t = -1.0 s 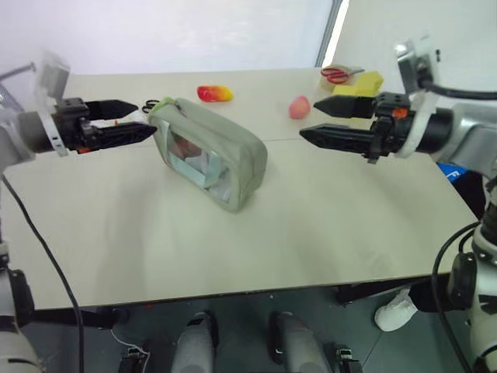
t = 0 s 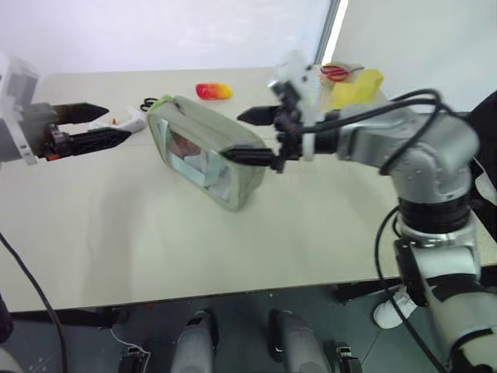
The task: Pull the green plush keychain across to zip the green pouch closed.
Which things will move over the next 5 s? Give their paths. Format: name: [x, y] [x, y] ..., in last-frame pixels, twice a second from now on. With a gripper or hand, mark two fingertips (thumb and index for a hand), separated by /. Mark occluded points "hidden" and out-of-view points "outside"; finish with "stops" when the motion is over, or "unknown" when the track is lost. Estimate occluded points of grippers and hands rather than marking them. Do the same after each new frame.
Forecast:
green pouch with clear window: [209, 152] [205, 149] [214, 147] [223, 148] [221, 147] [221, 147] [215, 151] [206, 154] stops
green plush keychain: [159, 104] [150, 112] [152, 122] [163, 121] [162, 120] [161, 120] [153, 126] [140, 135] stops
left gripper: [132, 134]/[110, 110] [139, 140]/[115, 118] [144, 141]/[120, 120] [150, 138]/[125, 116] [151, 138]/[127, 116] [152, 141]/[127, 119] [150, 139]/[125, 117] [142, 138]/[117, 117] [126, 135]/[101, 120] [132, 132]/[109, 117] [149, 140]/[128, 126]
right gripper: [219, 153]/[236, 117] [220, 155]/[227, 138] [240, 153]/[243, 142] [241, 150]/[243, 131] [219, 142]/[221, 119] [219, 137]/[222, 121] [217, 141]/[220, 134] [219, 152]/[223, 139] [240, 164]/[245, 138] [240, 169]/[247, 138] [242, 158]/[248, 145]
human hand: outside outside outside outside outside [473, 143]/[465, 149] [487, 163]/[480, 168] [484, 161]/[477, 167] [469, 142]/[461, 149] [478, 154]/[470, 161] [492, 160]/[485, 166]

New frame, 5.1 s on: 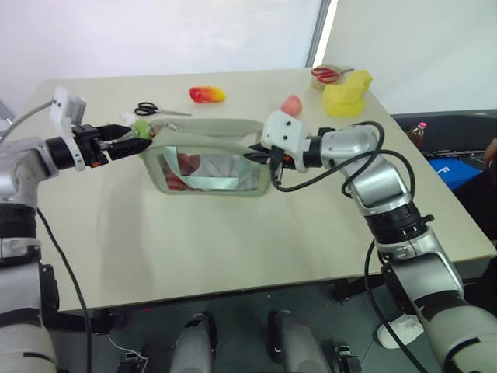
green plush keychain: [141, 133] [145, 133] [179, 123] [186, 123] [195, 123] [194, 123] [192, 120] [190, 120] [187, 120] [224, 142] [260, 165]
left gripper: [153, 141]/[132, 128] [148, 137]/[146, 134] [179, 122]/[175, 116] [176, 125]/[168, 111] [165, 136]/[146, 107] [167, 155]/[152, 140] [165, 152]/[161, 148] [165, 152]/[162, 149] [166, 152]/[162, 149] [169, 153]/[165, 150] [171, 154]/[167, 150]
right gripper: [242, 155]/[248, 147] [242, 155]/[248, 147] [241, 155]/[246, 146] [241, 153]/[247, 145] [241, 152]/[246, 144] [240, 153]/[245, 142] [238, 148]/[244, 118] [205, 137]/[210, 118] [179, 126]/[182, 121] [216, 149]/[220, 144] [253, 171]/[257, 166]
human hand: [495, 161]/[488, 167] [474, 144]/[470, 152] [468, 147]/[461, 155] [478, 156]/[471, 164] [474, 150]/[466, 158] [475, 151]/[467, 158] [485, 160]/[478, 167] [480, 154]/[472, 162] stops

